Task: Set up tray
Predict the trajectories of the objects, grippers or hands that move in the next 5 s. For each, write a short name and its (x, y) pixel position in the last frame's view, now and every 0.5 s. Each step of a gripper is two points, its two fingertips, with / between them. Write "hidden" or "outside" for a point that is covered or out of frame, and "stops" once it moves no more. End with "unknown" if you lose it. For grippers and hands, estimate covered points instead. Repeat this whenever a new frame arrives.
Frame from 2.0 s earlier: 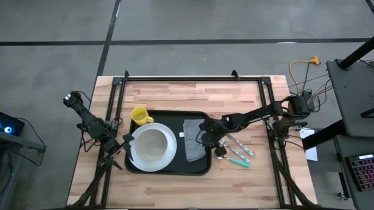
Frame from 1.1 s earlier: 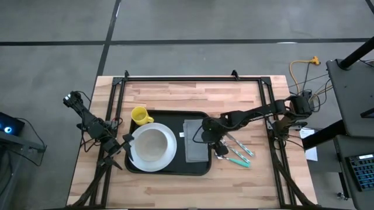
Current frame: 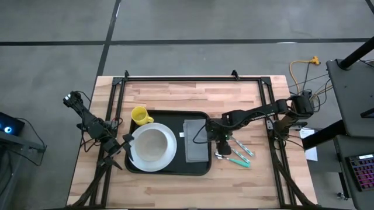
robot's right gripper: (217, 148)/(216, 143) (216, 148)/(217, 143) (218, 144)/(220, 139) (223, 144)/(225, 140) (225, 148)/(228, 143) (230, 152)/(233, 147) (232, 154)/(234, 149) (231, 159)/(233, 154) (231, 159)/(233, 154) (232, 156)/(233, 154) (231, 150)/(231, 150)

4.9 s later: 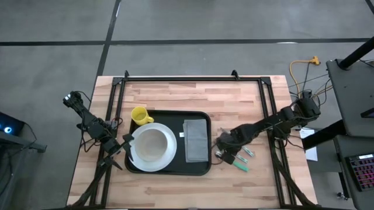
fork with patterned handle: (233, 151) (229, 152) (225, 153) (213, 151) (204, 147) (198, 143) stops
robot's right gripper: (230, 152)/(230, 152) (223, 149)/(223, 149) (224, 150)/(224, 150) (213, 148)/(213, 148) (203, 146)/(203, 146) (195, 140)/(195, 140) (197, 140)/(197, 140) (197, 140)/(197, 140) (196, 140)/(198, 140) (195, 140)/(198, 140) (186, 139)/(188, 138)

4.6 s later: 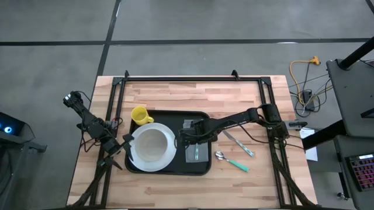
robot's right gripper: (194, 140)/(196, 140) (185, 139)/(187, 138) (202, 140)/(204, 138) (203, 133)/(205, 131) (230, 143)/(231, 141) (234, 149)/(236, 147) (237, 163)/(238, 160) (234, 166)/(235, 164) (233, 165)/(234, 163) (233, 166)/(234, 164) (230, 168)/(231, 166)

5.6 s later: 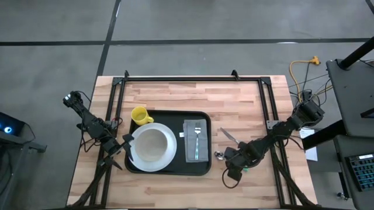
spoon with teal handle: (231, 162) (231, 162) (231, 162) (230, 160) (227, 154) (215, 149) (201, 146) (195, 144) stops
robot's right gripper: (233, 166)/(234, 164) (233, 163)/(234, 161) (233, 163)/(234, 162) (231, 163)/(232, 162) (227, 157)/(228, 156) (215, 150)/(216, 150) (199, 148)/(200, 148) (190, 145)/(191, 145) stops

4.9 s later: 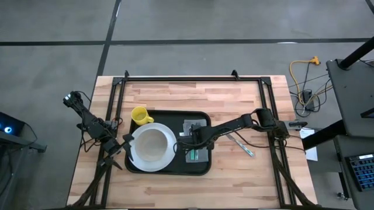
robot's right gripper: (192, 144)/(193, 144) (190, 144)/(194, 145) (189, 143)/(193, 144) (189, 143)/(192, 143) (190, 142)/(193, 142) (190, 141)/(192, 141) (186, 141)/(189, 141) (193, 144)/(196, 143) (204, 137)/(206, 136) (228, 141)/(230, 140) (237, 143)/(238, 141)

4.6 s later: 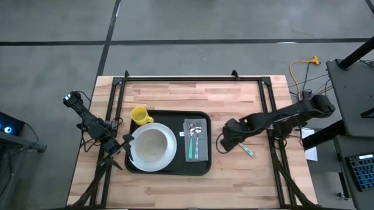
knife with patterned handle: (237, 142) (237, 142) (237, 142) (237, 142) (238, 142) (238, 142) (235, 141) (235, 140) (236, 139) (232, 138) (222, 137)
robot's right gripper: (230, 142)/(232, 141) (237, 142)/(238, 141) (239, 143)/(241, 141) (240, 146)/(241, 144) (242, 146)/(244, 144) (242, 145)/(242, 145) (239, 145)/(239, 145) (239, 145)/(239, 145) (238, 144)/(238, 144) (234, 142)/(234, 142) (222, 143)/(222, 143)

